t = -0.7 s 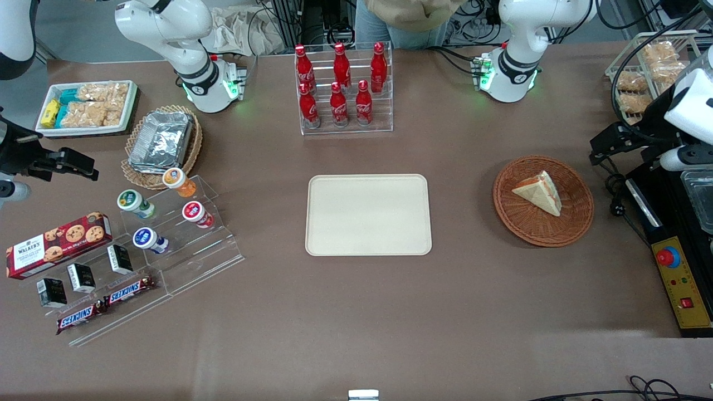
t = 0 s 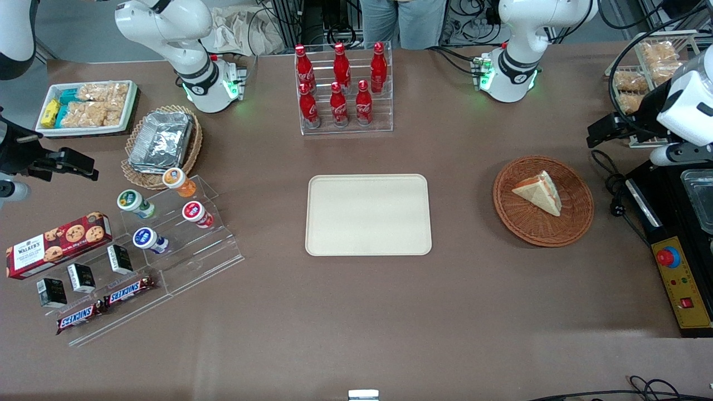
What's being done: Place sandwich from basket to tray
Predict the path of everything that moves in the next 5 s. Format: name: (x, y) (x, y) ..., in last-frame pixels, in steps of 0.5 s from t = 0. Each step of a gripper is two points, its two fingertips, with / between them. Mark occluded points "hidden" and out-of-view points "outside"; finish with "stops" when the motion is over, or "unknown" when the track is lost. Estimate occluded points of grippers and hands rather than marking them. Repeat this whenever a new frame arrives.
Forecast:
triangular sandwich: (540, 193) (540, 193) (540, 193) (540, 193) (540, 193) (540, 193) (540, 193) (550, 190) (556, 186) (514, 181) (440, 200)
gripper: (589, 145)/(633, 141) (578, 137)/(612, 119) (565, 147)/(589, 124) (551, 171)/(569, 148) (539, 190)/(555, 168) (530, 200)/(545, 179) (527, 202)/(542, 182) (534, 202)/(540, 192) (553, 178)/(560, 173) (503, 168)/(513, 164) (434, 177)/(443, 177)

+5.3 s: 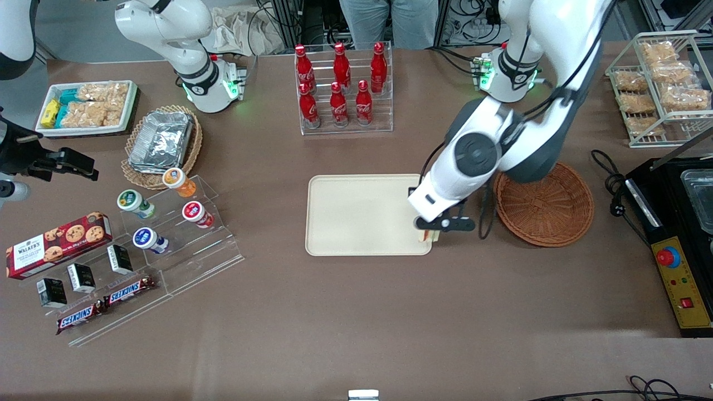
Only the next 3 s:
triangular sandwich: (429, 221) (412, 224) stops
gripper: (424, 202)/(433, 202) (405, 213)/(413, 214) (405, 210)/(418, 211) (402, 210)/(432, 211) (464, 229)/(502, 226) (511, 221)/(552, 219) (588, 163)/(636, 160)

